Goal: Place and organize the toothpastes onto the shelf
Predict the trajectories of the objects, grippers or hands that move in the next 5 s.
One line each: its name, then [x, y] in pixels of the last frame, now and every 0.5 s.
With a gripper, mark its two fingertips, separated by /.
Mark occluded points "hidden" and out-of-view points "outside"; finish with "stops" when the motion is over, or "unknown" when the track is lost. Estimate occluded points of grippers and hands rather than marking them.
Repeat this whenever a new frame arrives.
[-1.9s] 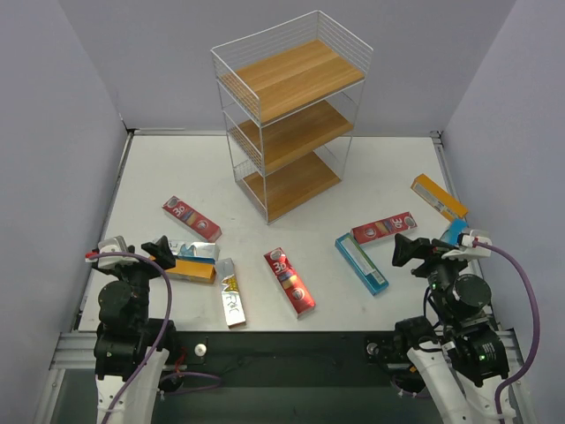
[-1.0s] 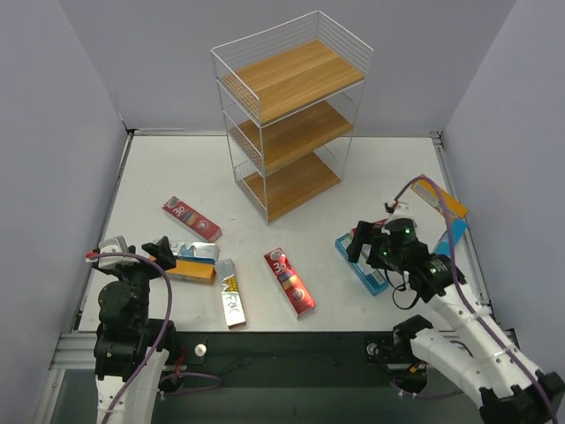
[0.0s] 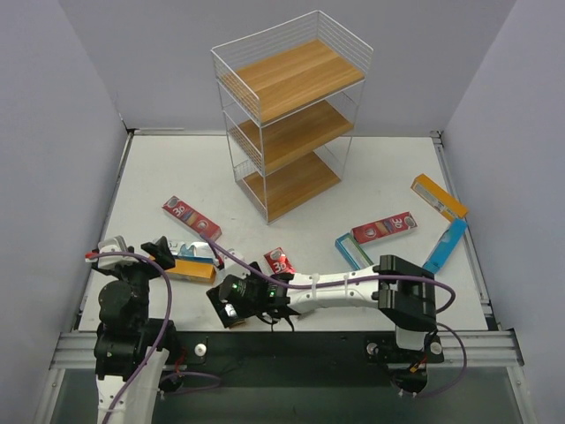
silver and orange toothpaste box: [230, 292] [233, 291] [240, 286] [245, 284] [249, 277] [281, 240] [306, 217] [295, 203] [287, 206] stops
robot's left gripper: [132, 248]/[163, 237] [132, 248]/[164, 237] [132, 248]/[164, 237] [134, 248]/[165, 237] [137, 248]/[168, 238] [137, 248]/[169, 238] [138, 247]/[170, 238] [139, 247]/[171, 238] stops
robot's right gripper: [222, 314]/[249, 295] [242, 312]/[267, 295] [253, 308]/[271, 292] [252, 308]/[266, 293] [262, 304]/[272, 293] [283, 274]/[294, 264] [319, 238]/[331, 233] [296, 222]/[307, 217] [288, 223]/[300, 217] [287, 217]/[308, 211] [295, 226]/[313, 229]

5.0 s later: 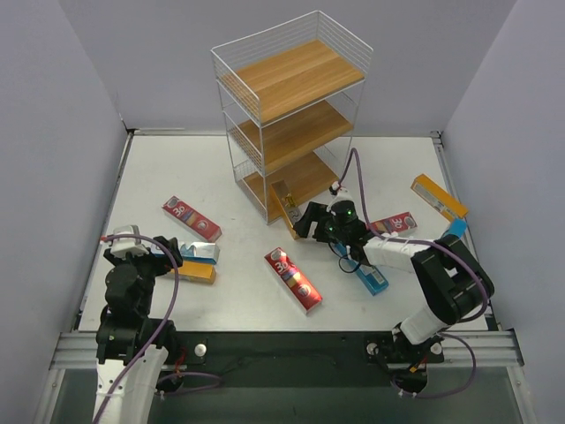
silver and orange toothpaste box: [289, 208] [287, 208] [280, 204] [271, 201] [267, 200] [267, 200] [267, 200] [267, 200] [265, 199] stops
robot's right gripper: [294, 228]/[313, 231] [290, 231]/[305, 231] [288, 223]/[299, 220] [278, 217]/[288, 214] [272, 220]/[289, 215] [282, 211]/[298, 214] [279, 210]/[290, 219] [279, 211]/[286, 219] [276, 212]/[281, 217] [272, 212]/[277, 219] [269, 209]/[278, 220]

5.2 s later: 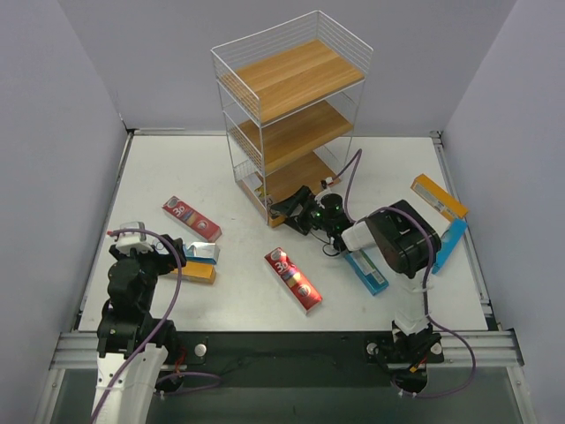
robot's left gripper: [149, 245]/[180, 239] [149, 245]/[180, 239] [149, 245]/[180, 239] [149, 245]/[180, 239] [149, 245]/[180, 239] [146, 246]/[178, 238] [151, 266]/[174, 245] [154, 279]/[173, 253] [157, 280]/[174, 254] [157, 288]/[172, 262] [158, 289]/[172, 264]
robot's right gripper: [272, 208]/[282, 220] [283, 221]/[290, 228] [279, 218]/[282, 221] [275, 212]/[277, 214] [286, 214]/[299, 221] [317, 218]/[343, 222] [325, 223]/[354, 227] [325, 233]/[353, 235] [321, 236]/[349, 236] stops

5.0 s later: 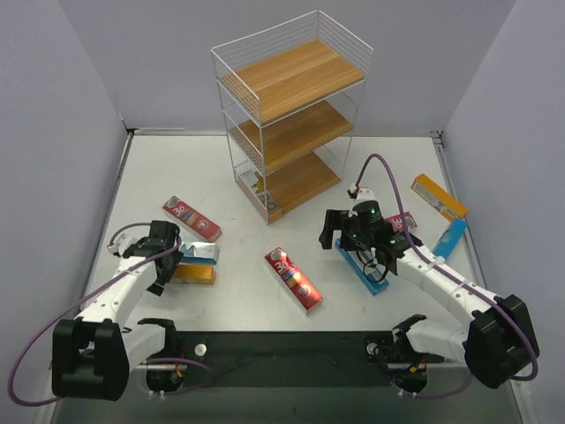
silver and orange toothpaste box: [182, 273] [191, 274] [215, 258] [243, 239] [249, 229] [247, 226] [253, 229] [260, 232] [281, 231] [303, 212] [299, 192]
robot's left gripper: [159, 288]/[172, 265] [166, 276]/[173, 262] [199, 249]/[205, 237] [233, 227]/[241, 218] [238, 220]/[244, 211] [237, 218]/[244, 209] [236, 215]/[244, 207] [235, 215]/[247, 203] [199, 208]/[223, 199] [166, 209]/[201, 207] [174, 220]/[208, 221]
robot's right gripper: [319, 239]/[347, 239] [311, 244]/[336, 241] [287, 250]/[308, 243] [271, 257]/[289, 248] [264, 258]/[282, 249] [262, 249]/[276, 241] [259, 249]/[270, 242] [263, 249]/[270, 244] [295, 255]/[304, 250] [313, 236]/[324, 231] [303, 210]/[313, 205]

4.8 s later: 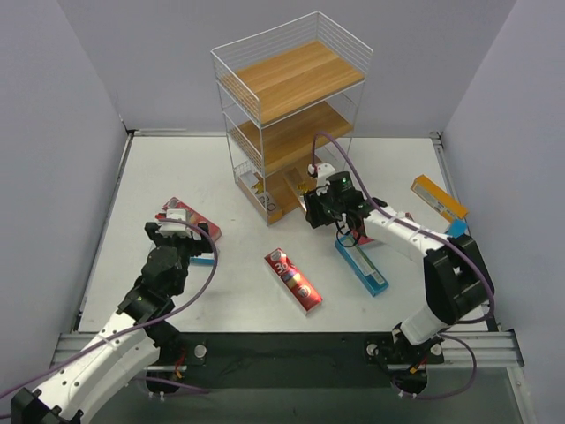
silver and orange toothpaste box: [301, 194] [298, 190] [298, 193] [298, 195] [298, 195] [298, 195] [295, 191] [292, 184] stops
robot's right gripper: [307, 217]/[318, 212] [302, 209]/[312, 205] [298, 208]/[315, 202] [306, 202]/[327, 208] [306, 204]/[318, 219] [303, 204]/[312, 219] [303, 201]/[308, 212] [299, 192]/[303, 201] stops

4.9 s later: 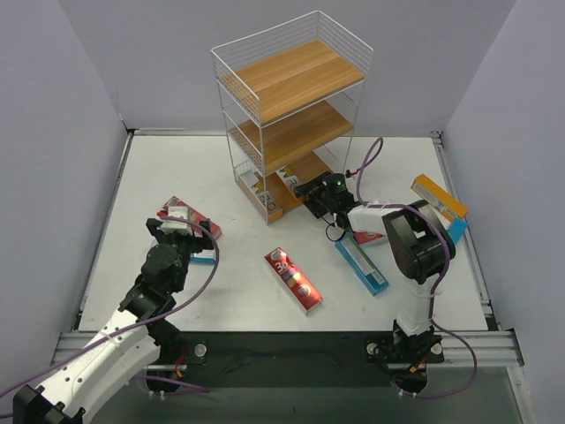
silver and orange toothpaste box: [439, 198] [439, 198] [439, 198] [439, 198] [439, 199] [413, 205] [394, 210] [393, 210] [393, 210] [390, 213] [376, 202]
red toothpaste box: [384, 228] [384, 228] [384, 228] [384, 228] [384, 228] [384, 228] [382, 234] [382, 234] [382, 234] [381, 241] [378, 242]
robot's left gripper: [175, 217]/[208, 218] [175, 217]/[208, 218] [176, 215]/[209, 218] [174, 215]/[207, 216] [178, 217]/[210, 219] [178, 215]/[209, 217] [178, 214]/[210, 216] [181, 213]/[212, 216] [182, 213]/[213, 217] [183, 213]/[214, 217] [187, 213]/[217, 215]
robot's right gripper: [296, 189]/[303, 201] [301, 191]/[313, 208] [372, 186]/[394, 204] [419, 164]/[447, 174] [418, 181]/[445, 188] [394, 192]/[416, 194] [372, 198]/[397, 200] [395, 203]/[421, 205] [388, 215]/[412, 214] [384, 225]/[394, 223] [377, 216]/[387, 213]

